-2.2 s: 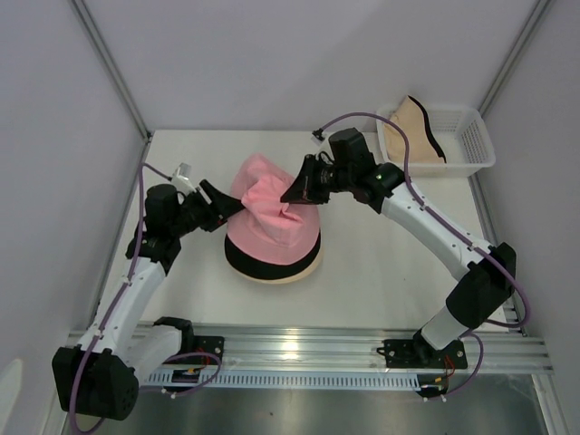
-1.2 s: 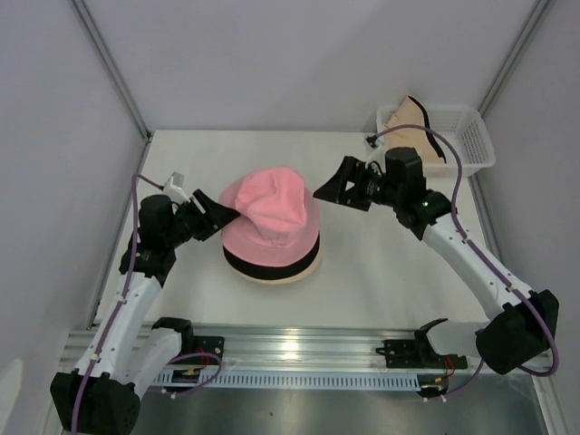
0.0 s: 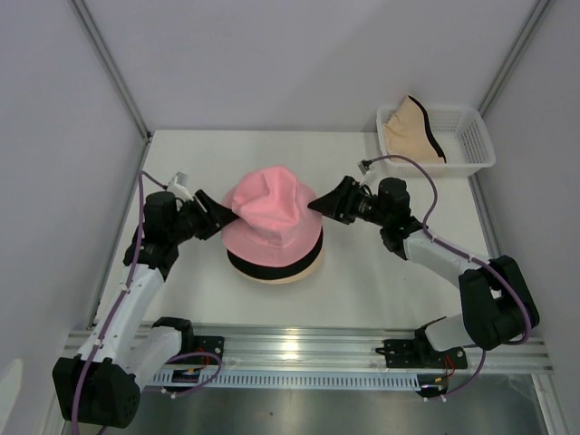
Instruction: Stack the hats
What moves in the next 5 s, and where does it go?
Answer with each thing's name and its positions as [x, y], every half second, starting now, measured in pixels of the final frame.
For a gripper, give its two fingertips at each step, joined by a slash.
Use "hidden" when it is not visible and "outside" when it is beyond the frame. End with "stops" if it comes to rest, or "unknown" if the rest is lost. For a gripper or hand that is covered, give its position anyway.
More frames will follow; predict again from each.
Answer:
pink bucket hat: [272, 217] [274, 218] [270, 218] [271, 218] [272, 218] [273, 218] [273, 221] [268, 234] stops
robot's left gripper: [229, 220]/[238, 214] [217, 219]/[233, 208] [205, 203]/[218, 191] [217, 211]/[227, 199] [224, 212]/[228, 202] [231, 212]/[231, 210] [224, 213]/[224, 213] [216, 230]/[216, 230] [219, 253]/[219, 253] [184, 215]/[199, 203] [218, 224]/[229, 214]
robot's right gripper: [309, 204]/[317, 209] [318, 210]/[318, 210] [308, 200]/[308, 200] [303, 200]/[303, 200] [300, 202]/[300, 202] [300, 203]/[300, 203] [305, 208]/[305, 208] [305, 222]/[305, 222] [309, 231]/[309, 231] stops

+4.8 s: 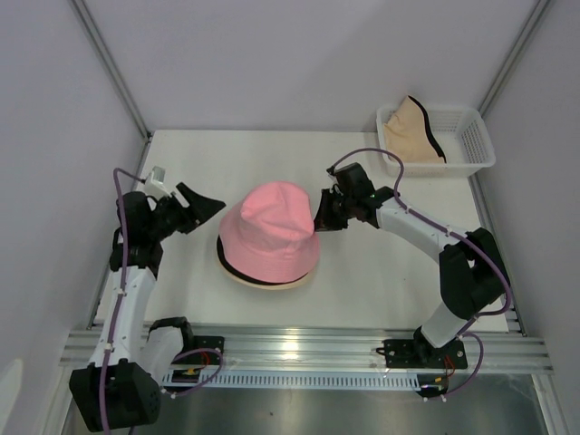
robot's left gripper: [210, 212]/[223, 203] [222, 231]/[232, 220] [229, 226]/[229, 226] [217, 223]/[217, 223] [218, 244]/[218, 244] [222, 249]/[222, 249] [225, 247]/[225, 247] [221, 240]/[228, 236] [186, 219]/[209, 207] [229, 262]/[229, 262] [249, 273]/[249, 273]
robot's right gripper: [312, 228]/[312, 228] [311, 228]/[311, 228] [311, 229]/[311, 229] [311, 222]/[311, 222] [312, 223]/[312, 223] [304, 233]/[304, 233] [302, 240]/[302, 240] [306, 235]/[306, 235] [319, 199]/[344, 202] [319, 178]/[345, 181] [286, 192]/[311, 193]

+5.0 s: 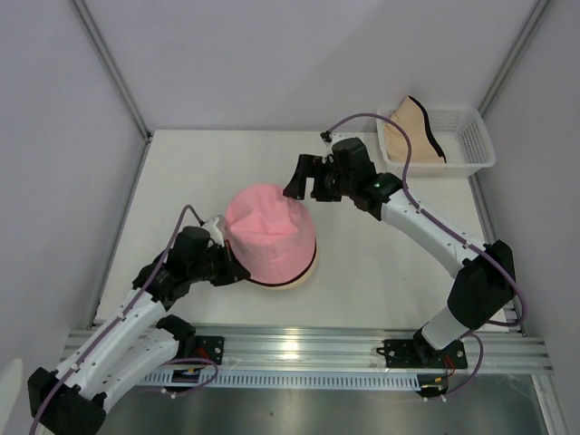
beige hat with black lining: [413, 135] [413, 135] [413, 135] [413, 135] [412, 135] [410, 136] [414, 117] [371, 110] [308, 136] [273, 163] [264, 181]
robot's left gripper: [249, 274]/[249, 274] [244, 266]/[244, 266] [202, 248]/[220, 244] [173, 234]/[204, 223] [178, 225]/[208, 214] [181, 217]/[209, 205] [179, 210]/[208, 200] [168, 174]/[200, 173] [221, 157]/[246, 171] [247, 164]/[251, 166] [200, 162]/[200, 162]
robot's right gripper: [286, 192]/[311, 193] [295, 185]/[321, 189] [393, 115]/[422, 124] [396, 133]/[422, 127] [403, 130]/[428, 121] [406, 124]/[408, 123] [413, 118]/[413, 118] [412, 54]/[412, 54] [285, 130]/[285, 130] [274, 128]/[274, 128] [260, 161]/[260, 161]

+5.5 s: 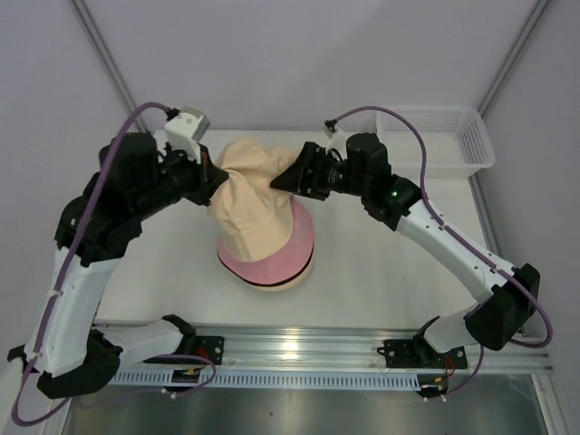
beige hat with black lining: [255, 198] [261, 213] [265, 220] [264, 213] [263, 212] [263, 216] [263, 218] [267, 219] [266, 221] stops
robot's left gripper: [227, 173]/[227, 173] [239, 187]/[239, 187] [263, 207]/[263, 207] [246, 191]/[246, 191] [265, 199]/[265, 199] [260, 203]/[262, 204] [261, 204]/[261, 204] [255, 202]/[260, 204] [175, 181]/[209, 176] [207, 220]/[227, 207] [212, 225]/[227, 212]
robot's right gripper: [271, 184]/[287, 189] [311, 178]/[332, 186] [315, 204]/[336, 212] [315, 190]/[335, 193] [308, 185]/[323, 187] [301, 188]/[312, 192] [300, 190]/[303, 194] [305, 195]/[305, 195] [309, 207]/[309, 207] [315, 219]/[315, 219] [315, 224]/[315, 224]

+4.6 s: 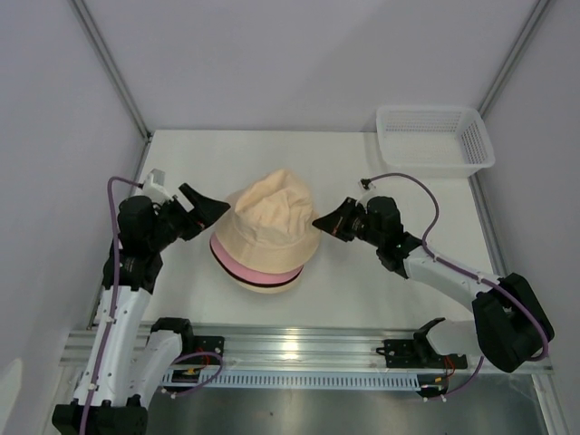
pink bucket hat: [259, 236] [259, 236] [258, 236] [258, 238] [260, 243] [265, 236] [270, 228] [274, 222] [275, 218] stops
black bucket hat: [259, 239] [259, 239] [258, 239] [258, 242] [260, 245] [265, 238] [271, 231] [275, 224] [275, 220] stops
beige bucket hat: [260, 245] [260, 245] [259, 245] [259, 247] [260, 250] [265, 242] [271, 235] [275, 228] [275, 224] stops
beige hat with black lining: [268, 224] [268, 224] [268, 224] [267, 228] [264, 236] [268, 229] [273, 222] [276, 216] [276, 213] stops
robot's left gripper: [209, 217]/[227, 204] [213, 229]/[226, 215] [223, 219]/[225, 216] [213, 212]/[213, 212] [222, 237]/[222, 237] [225, 234]/[225, 234] [234, 224]/[234, 224] [243, 207]/[243, 207] [204, 215]/[228, 201] [238, 240]/[238, 240] [259, 242]/[259, 242]
robot's right gripper: [315, 222]/[315, 222] [315, 224]/[315, 224] [314, 226]/[314, 226] [313, 226]/[313, 226] [308, 235]/[308, 235] [297, 238]/[297, 238] [304, 231]/[306, 231] [311, 220]/[313, 220] [316, 212]/[333, 214] [342, 191]/[364, 195] [339, 185]/[362, 189]

